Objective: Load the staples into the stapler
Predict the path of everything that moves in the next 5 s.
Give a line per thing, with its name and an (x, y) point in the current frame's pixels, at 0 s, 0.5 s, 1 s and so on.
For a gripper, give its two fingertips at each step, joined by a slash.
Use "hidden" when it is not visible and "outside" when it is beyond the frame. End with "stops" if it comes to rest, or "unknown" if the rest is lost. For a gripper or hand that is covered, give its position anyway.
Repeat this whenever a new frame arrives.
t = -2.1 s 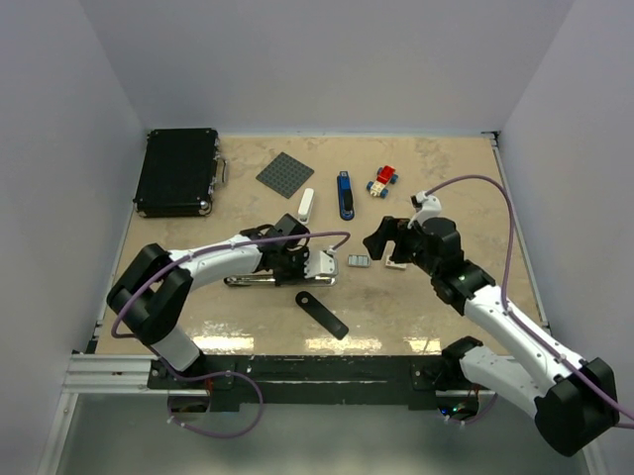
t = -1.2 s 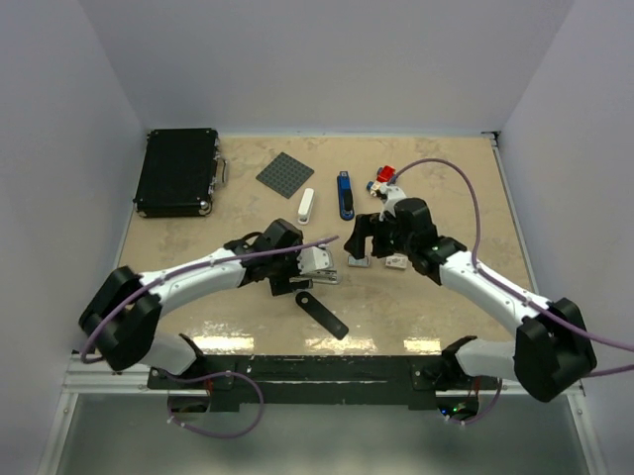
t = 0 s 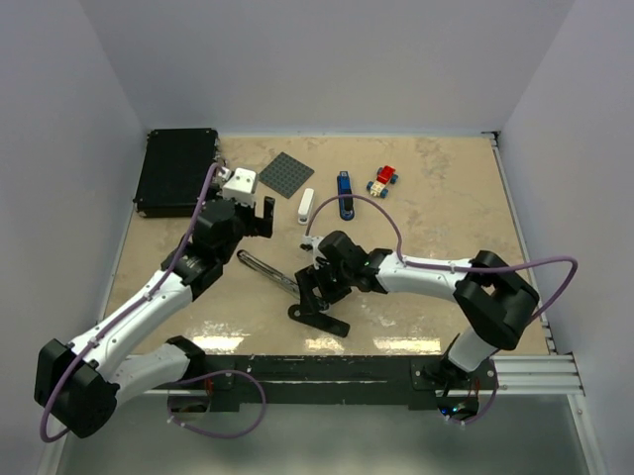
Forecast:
robot's left gripper: (235, 199)/(271, 208) (225, 201)/(262, 207) (218, 200)/(257, 204) (222, 202)/(260, 208) (222, 201)/(260, 207) (222, 202)/(260, 208) (223, 201)/(261, 207) (218, 202)/(256, 207) (211, 200)/(248, 203) stops
robot's right gripper: (301, 311)/(322, 299) (316, 263)/(343, 257) (349, 257)/(359, 256) (351, 256)/(358, 256) (352, 255)/(358, 255) (352, 256)/(356, 256) (352, 254)/(356, 254) (324, 253)/(328, 252) (307, 284)/(309, 281) (301, 294)/(303, 291) (301, 292)/(303, 289)

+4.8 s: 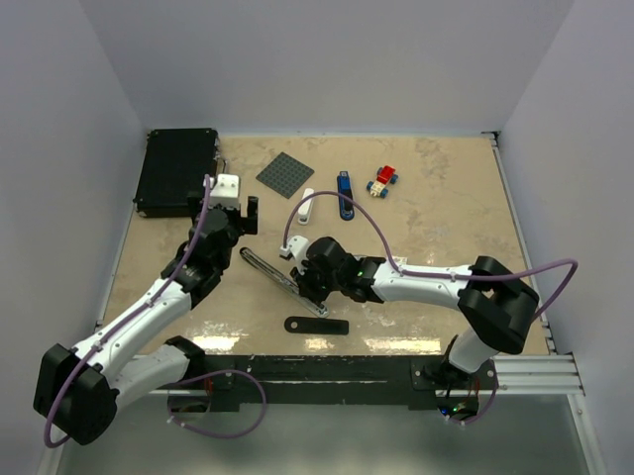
robot's left gripper: (210, 201)/(248, 204) (211, 201)/(248, 204) (211, 201)/(248, 205) (211, 201)/(248, 205) (211, 201)/(248, 205) (213, 202)/(250, 205) (226, 240)/(258, 233) (234, 262)/(261, 251) (246, 250)/(254, 245) (242, 244)/(252, 239) (261, 254)/(268, 252)
robot's right gripper: (301, 292)/(303, 290) (301, 294)/(303, 291) (302, 293)/(304, 290) (302, 293)/(304, 290) (302, 295)/(306, 290) (304, 301)/(315, 287) (309, 307)/(321, 294) (313, 308)/(318, 303) (309, 307)/(312, 303) (306, 305)/(309, 301) (302, 296)/(305, 293)

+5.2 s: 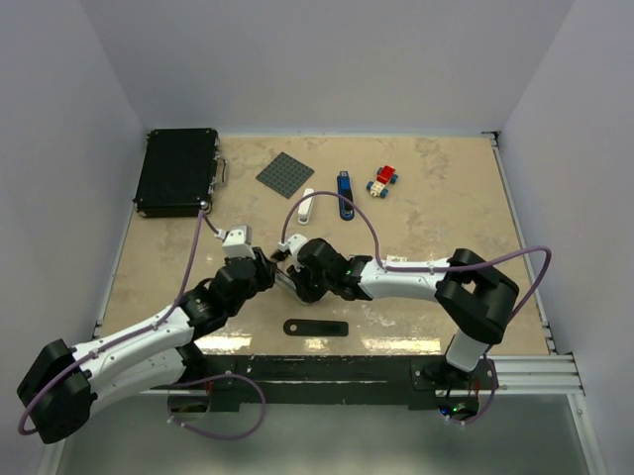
silver and black stapler: (291, 284) (296, 284) (297, 282) (292, 276) (291, 275) (291, 275) (288, 273) (284, 271) (274, 267) (270, 259) (267, 250)
robot's left gripper: (265, 264)/(274, 263) (264, 265)/(276, 264) (263, 263)/(286, 267) (212, 227)/(243, 225) (188, 222)/(223, 218) (184, 223)/(219, 218) stops
robot's right gripper: (300, 292)/(303, 289) (304, 292)/(307, 289) (309, 288)/(312, 284) (311, 297)/(322, 285) (296, 272)/(312, 257) (303, 280)/(310, 273) (304, 284)/(310, 278) (299, 285)/(305, 278) (289, 279)/(295, 273) (275, 262)/(281, 256) (274, 242)/(294, 229)

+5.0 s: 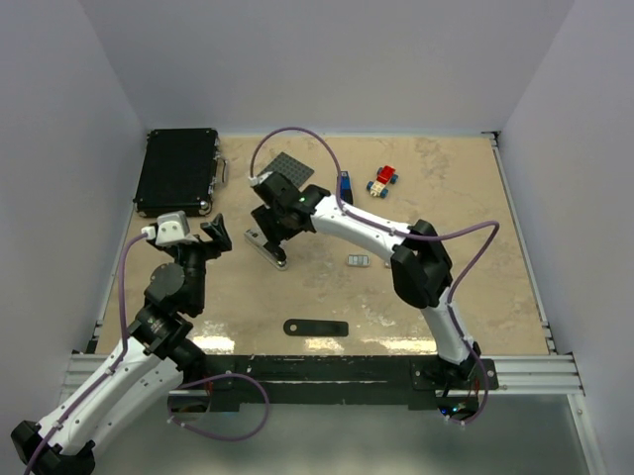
white stapler: hidden (306, 205) (309, 206) hidden hidden (320, 287) (323, 288) hidden (317, 283) (304, 250) (310, 257)
robot's left gripper: (186, 219)/(219, 213) (187, 219)/(220, 213) (193, 218)/(226, 214) (228, 215)/(262, 227) (276, 235)/(295, 270) (307, 251)/(311, 287) (336, 269)/(332, 293) (334, 287)/(329, 301) (323, 275)/(322, 284) (305, 241)/(309, 251) (309, 243)/(311, 254)
robot's right gripper: (276, 239)/(296, 226) (297, 199)/(321, 194) (302, 210)/(312, 209) (323, 249)/(330, 244) (317, 301)/(329, 286) (351, 248)/(383, 240) (376, 250)/(407, 258) (377, 249)/(407, 259) (357, 251)/(386, 246) (327, 270)/(339, 236) (319, 267)/(319, 239)

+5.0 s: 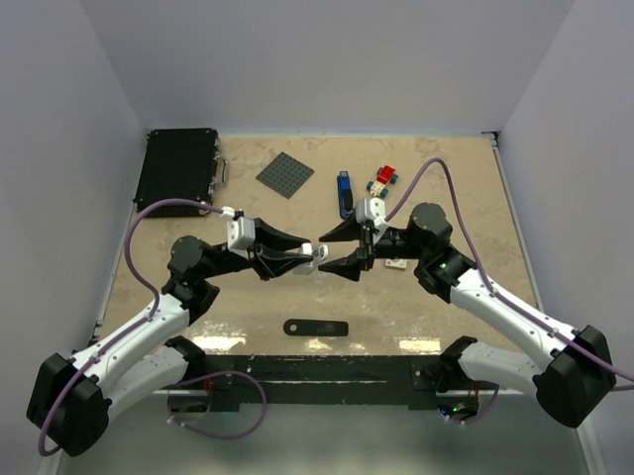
white stapler: (310, 257) (309, 250) (317, 227) (313, 234) (311, 246) (314, 251) (314, 252) (312, 277) hidden hidden hidden
robot's left gripper: (310, 243)/(311, 254) (302, 236)/(304, 247) (253, 224)/(258, 229) (253, 221)/(265, 233) (303, 217)/(310, 253) (325, 244)/(324, 262) (326, 248)/(326, 258) (314, 268)/(314, 277) (307, 295)/(306, 302) (306, 288)/(303, 296) (304, 275)/(296, 302)
robot's right gripper: (318, 267)/(319, 241) (321, 253)/(321, 242) (353, 225)/(356, 214) (350, 222)/(353, 213) (340, 240)/(341, 230) (340, 244)/(341, 234) (338, 246)/(340, 235) (348, 240)/(366, 218) (385, 227)/(415, 236) (383, 235)/(414, 244) (379, 235)/(410, 242)

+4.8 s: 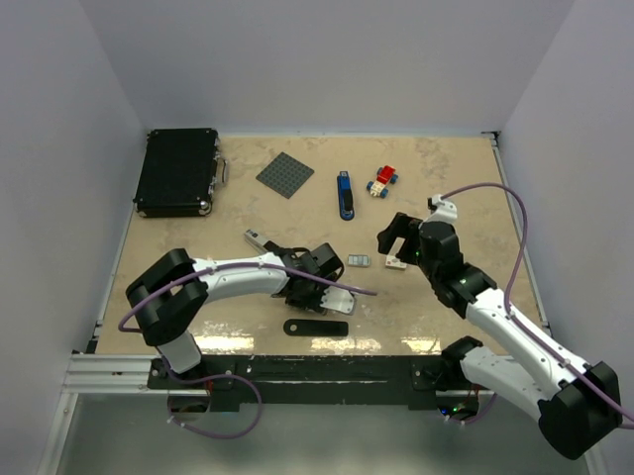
white stapler: hidden (292, 299) (292, 296) (292, 296) (291, 294) (297, 285) (312, 273) (319, 277) stops
robot's left gripper: (306, 280)/(300, 299) (307, 263)/(301, 295) (259, 234)/(287, 255) (243, 250)/(273, 257) (244, 251)/(273, 258) (243, 251)/(273, 258) (243, 251)/(273, 257) (260, 260)/(286, 266) (288, 264)/(311, 270) (299, 275)/(314, 278) (310, 277)/(310, 277)
robot's right gripper: (380, 235)/(411, 242) (372, 236)/(403, 240) (322, 278)/(341, 268) (314, 297)/(321, 291) (310, 295)/(311, 295) (317, 288)/(317, 288) (323, 291)/(323, 291) (330, 277)/(335, 275) (331, 258)/(356, 257) (338, 260)/(362, 261) (325, 272)/(343, 275)

